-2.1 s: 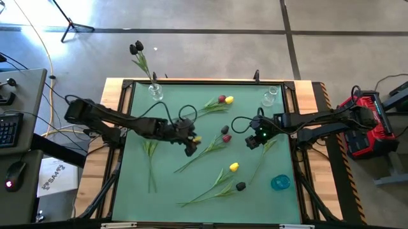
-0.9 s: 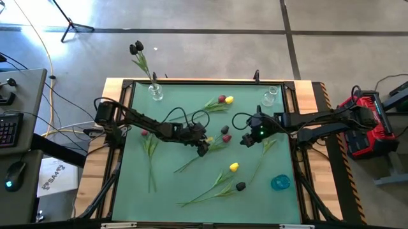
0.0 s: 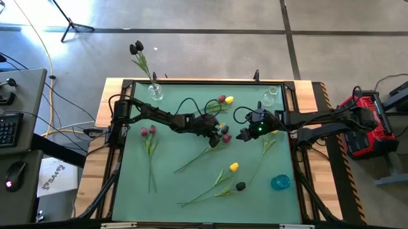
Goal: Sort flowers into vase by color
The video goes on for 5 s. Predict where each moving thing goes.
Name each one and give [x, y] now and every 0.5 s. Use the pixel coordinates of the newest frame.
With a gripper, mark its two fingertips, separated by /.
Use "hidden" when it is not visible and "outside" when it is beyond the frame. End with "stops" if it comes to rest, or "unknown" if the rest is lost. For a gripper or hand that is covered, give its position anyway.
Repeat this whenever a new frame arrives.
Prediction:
black tulip with bare stem: [207, 148] [207, 148] [206, 137] [205, 126] [202, 114] [188, 96] [168, 76] [153, 64] [149, 59] stops
robot's left gripper: [217, 130]/[221, 136] [216, 132]/[219, 137] [216, 135]/[217, 136] [219, 126]/[219, 126] [214, 101]/[214, 101] [198, 80]/[198, 80] [172, 63]/[172, 63] [152, 53]/[152, 53] [146, 48]/[146, 48] stops

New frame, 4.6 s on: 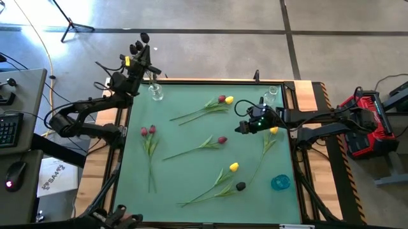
black tulip with bare stem: [149, 57] [149, 58] [152, 62] stops
robot's left gripper: [148, 45]/[148, 45] [148, 46]/[148, 46] [152, 52]/[153, 52] [150, 56]/[155, 56] [155, 64]/[161, 67] [172, 89]/[175, 96] [196, 137]/[196, 145] [212, 175]/[211, 181] [214, 193]/[214, 199] [213, 192]/[213, 198] [215, 196]/[216, 201]
robot's right gripper: [235, 131]/[238, 130] [235, 131]/[238, 130] [235, 131]/[238, 130] [234, 129]/[237, 129] [238, 131]/[241, 131] [238, 141]/[241, 140] [239, 139]/[242, 138] [243, 142]/[245, 141] [245, 145]/[248, 143] [246, 150]/[249, 148] [246, 154]/[249, 152]

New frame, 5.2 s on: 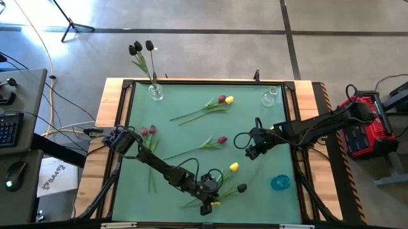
black tulip with leaves: [218, 196] [219, 196] [225, 169] [227, 119] [227, 81] [232, 64] [235, 69] [237, 70] [238, 75] [239, 83] [222, 67]
robot's left gripper: [216, 197]/[216, 202] [215, 198]/[215, 199] [228, 178]/[228, 178] [228, 121]/[228, 121] [222, 73]/[222, 73] [228, 69]/[228, 69] [231, 75]/[231, 75] [232, 76]/[232, 76] [234, 81]/[234, 81] [238, 90]/[238, 90] [225, 72]/[225, 72]
robot's right gripper: [246, 155]/[249, 153] [247, 157]/[250, 155] [248, 157]/[250, 154] [247, 142]/[250, 139] [237, 113]/[237, 111] [225, 103]/[226, 100] [219, 97]/[220, 93] [217, 97]/[217, 96] [224, 104]/[224, 104] [233, 110]/[233, 110] [244, 103]/[245, 100]

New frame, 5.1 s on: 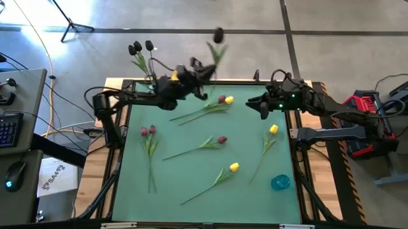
black tulip with leaves: [216, 60] [163, 52] [161, 57] [163, 58] [178, 67] [195, 91] [202, 103] [207, 106] [210, 108] stops
robot's left gripper: [216, 64]/[216, 64] [166, 55]/[166, 55] [162, 56]/[162, 56] [159, 62]/[159, 62] [183, 75]/[183, 75] [196, 98]/[196, 98] [200, 107]/[200, 107] [202, 110]/[202, 111] [207, 114]/[207, 119] [212, 115]/[212, 120] [214, 118]/[214, 118]
robot's right gripper: [246, 104]/[248, 102] [245, 107]/[248, 104] [243, 108]/[245, 104] [242, 106]/[244, 102] [225, 96]/[226, 93] [219, 88]/[219, 85] [210, 96]/[210, 92] [208, 98]/[208, 98] [212, 102]/[212, 102] stops

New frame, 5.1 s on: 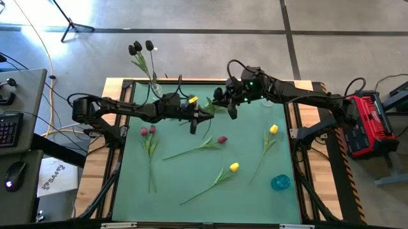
black tulip with bare stem: [152, 66] [152, 66] [152, 66] [149, 66] [143, 70] stops
black tulip with leaves: [212, 111] [183, 73] [148, 61] [147, 62] [150, 70] [154, 72] [159, 75] [168, 75] [167, 75] [160, 70] [157, 67]
robot's left gripper: [214, 116]/[214, 116] [187, 77]/[187, 77] [153, 60]/[153, 60] [150, 66]/[150, 66] [150, 71]/[152, 71] [152, 68]/[159, 70] [147, 67]/[154, 71] [151, 69]/[158, 75] [173, 85]/[178, 91] [172, 73]/[178, 77] [149, 58]/[157, 60]
robot's right gripper: [213, 103]/[213, 102] [228, 87]/[232, 81] [230, 89]/[234, 83] [231, 88]/[236, 83] [232, 87]/[236, 82] [239, 93]/[245, 89] [246, 118]/[252, 117] [254, 133]/[262, 132] [261, 138]/[268, 138] [256, 137]/[263, 137] [253, 135]/[261, 136]

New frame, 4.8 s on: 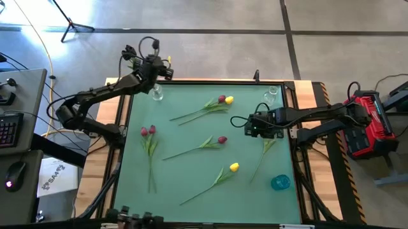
yellow tulip: [265, 150] [265, 150] [265, 150] [264, 150] [262, 149] [260, 146] [254, 130] [261, 99] [281, 69] [288, 59] [285, 55]
robot's left gripper: [153, 61]/[161, 63] [143, 55]/[152, 57] [154, 56]/[161, 59] [192, 77]/[197, 82] [194, 80]/[199, 85] [191, 74]/[195, 80] [192, 77]/[196, 82] [194, 78]/[197, 83] [193, 78]/[197, 84] [195, 84]/[199, 89] [197, 86]/[200, 91]
robot's right gripper: [253, 135]/[261, 136] [254, 138]/[261, 138] [266, 143]/[274, 144] [265, 137]/[269, 138] [263, 132]/[267, 133] [266, 134]/[266, 134] [252, 119]/[252, 119] [263, 82]/[263, 82] [286, 54]/[286, 54] [293, 42]/[293, 42] [287, 40]/[287, 40]

